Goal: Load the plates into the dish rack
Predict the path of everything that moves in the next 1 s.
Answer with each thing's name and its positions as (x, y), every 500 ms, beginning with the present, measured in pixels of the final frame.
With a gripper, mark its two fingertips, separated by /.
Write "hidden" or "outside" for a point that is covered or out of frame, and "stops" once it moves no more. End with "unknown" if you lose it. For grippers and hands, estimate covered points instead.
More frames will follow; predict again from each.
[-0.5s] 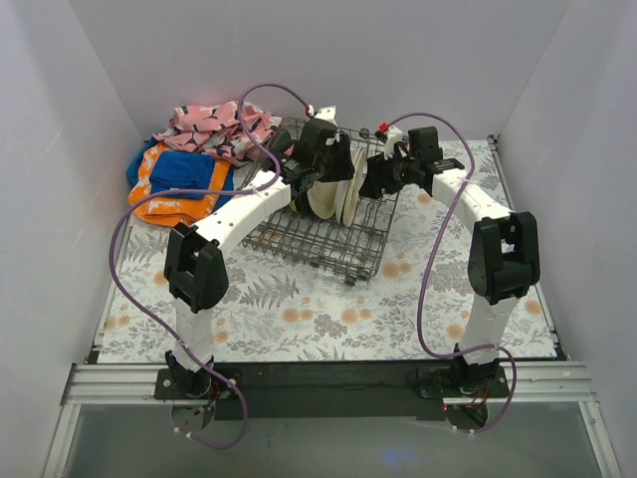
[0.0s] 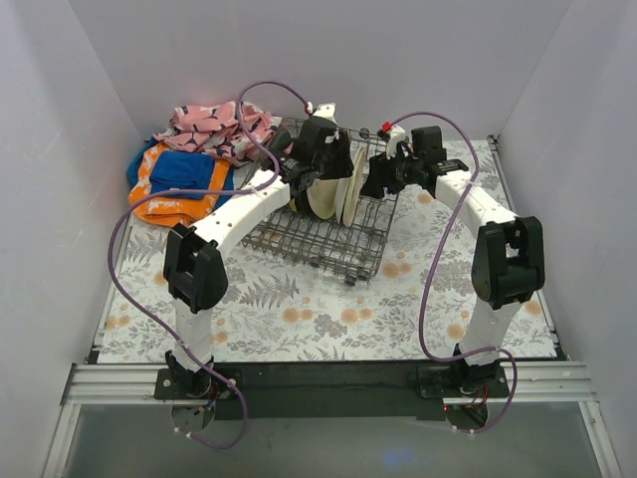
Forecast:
robot's left gripper: (337, 167)/(352, 166) (303, 165)/(330, 162) (250, 196)/(281, 188)
robot's right gripper: (362, 192)/(377, 184) (384, 193)/(404, 181) (451, 184)/(486, 176)

